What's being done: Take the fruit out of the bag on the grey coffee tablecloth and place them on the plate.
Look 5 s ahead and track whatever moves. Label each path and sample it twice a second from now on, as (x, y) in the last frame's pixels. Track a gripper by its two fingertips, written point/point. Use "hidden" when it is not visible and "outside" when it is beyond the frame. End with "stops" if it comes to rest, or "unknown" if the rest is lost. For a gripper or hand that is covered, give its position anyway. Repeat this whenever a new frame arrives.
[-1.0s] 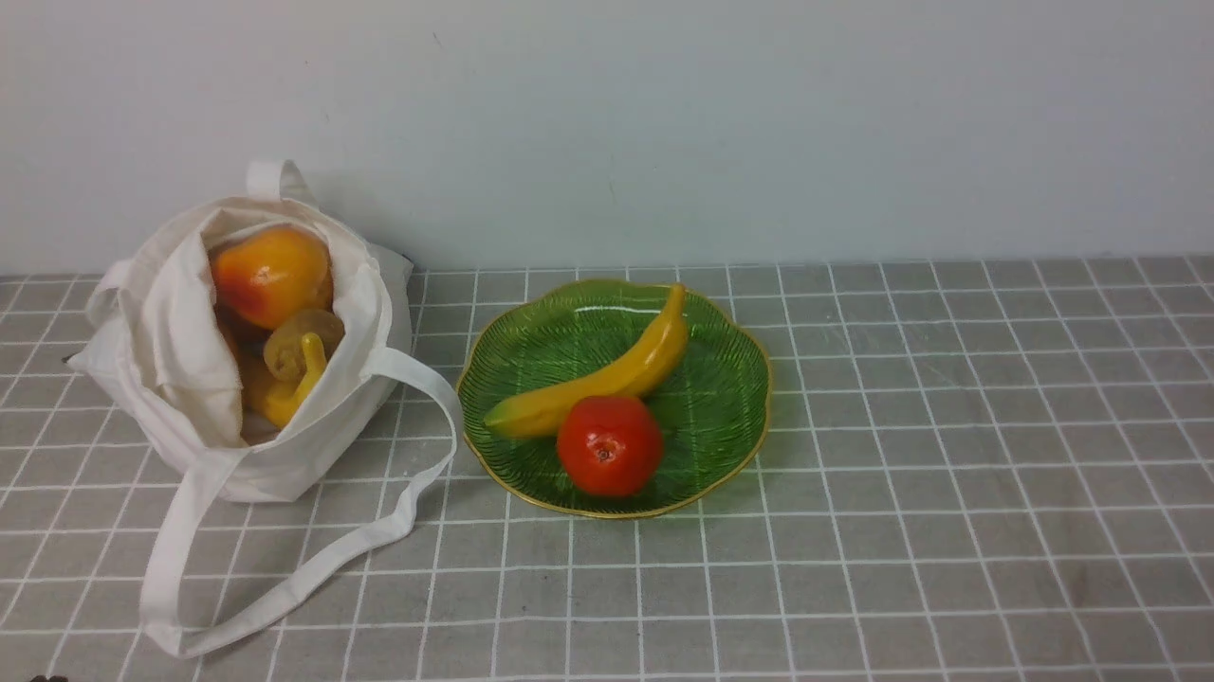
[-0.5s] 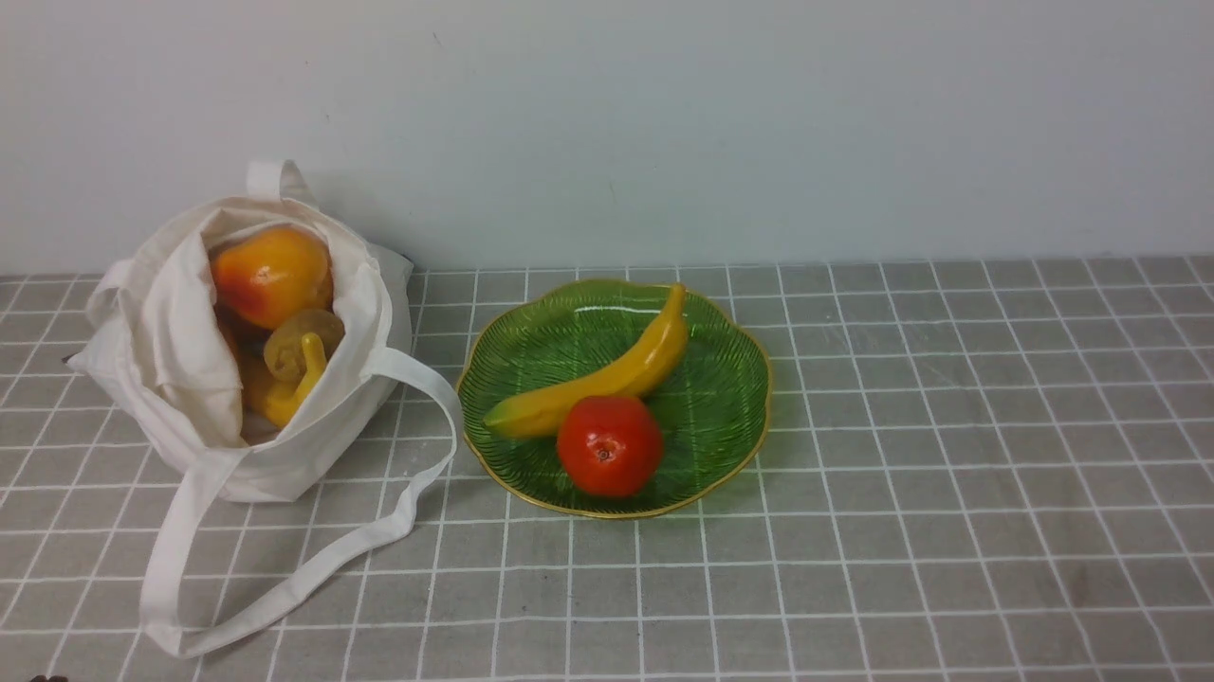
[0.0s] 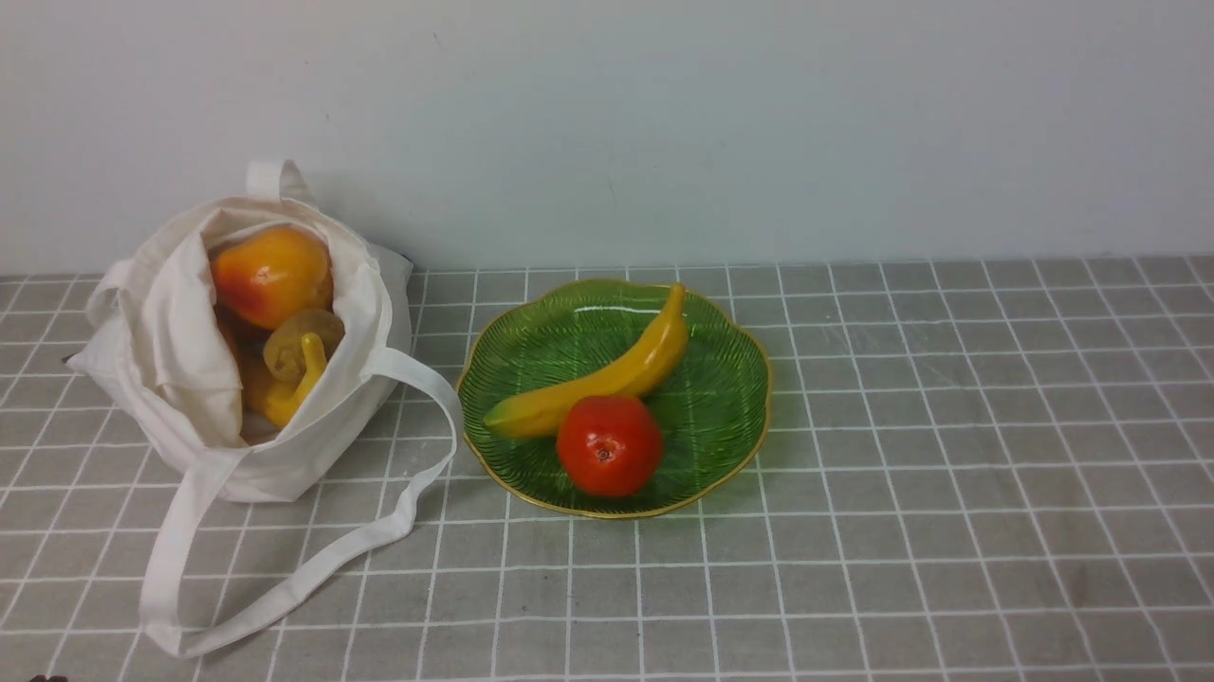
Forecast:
brown kiwi: (303, 345) (303, 345) (303, 345) (303, 345) (303, 345) (304, 345) (310, 349) (330, 366) hidden (417, 254) (546, 335)
yellow banana: (279, 388) (279, 388) (279, 388) (279, 388) (279, 388) (280, 389) (287, 393) (311, 406) (302, 413) (298, 404) (298, 404)
robot's left gripper: outside outside outside outside (136, 379)/(136, 379) (201, 293)/(235, 308) (225, 322)/(295, 354) (282, 349)/(346, 383) (267, 359)/(323, 385) (444, 196)/(509, 209) (513, 323)/(573, 333)

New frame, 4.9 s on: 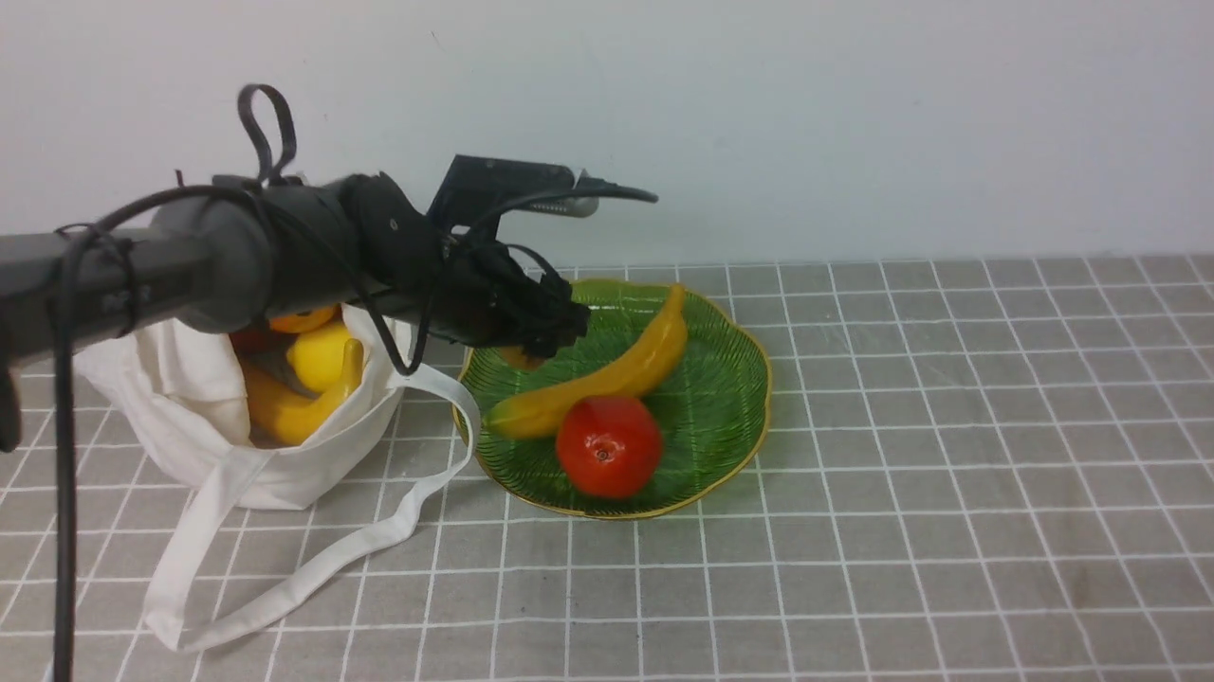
brown kiwi: (529, 339) (615, 319) (656, 345) (667, 354) stops
long yellow banana with green tip: (605, 379) (605, 380) (607, 381) (633, 378) (641, 382) stops
robot's left gripper: (516, 319)/(571, 330) (503, 315)/(580, 320) outside outside outside outside outside stops

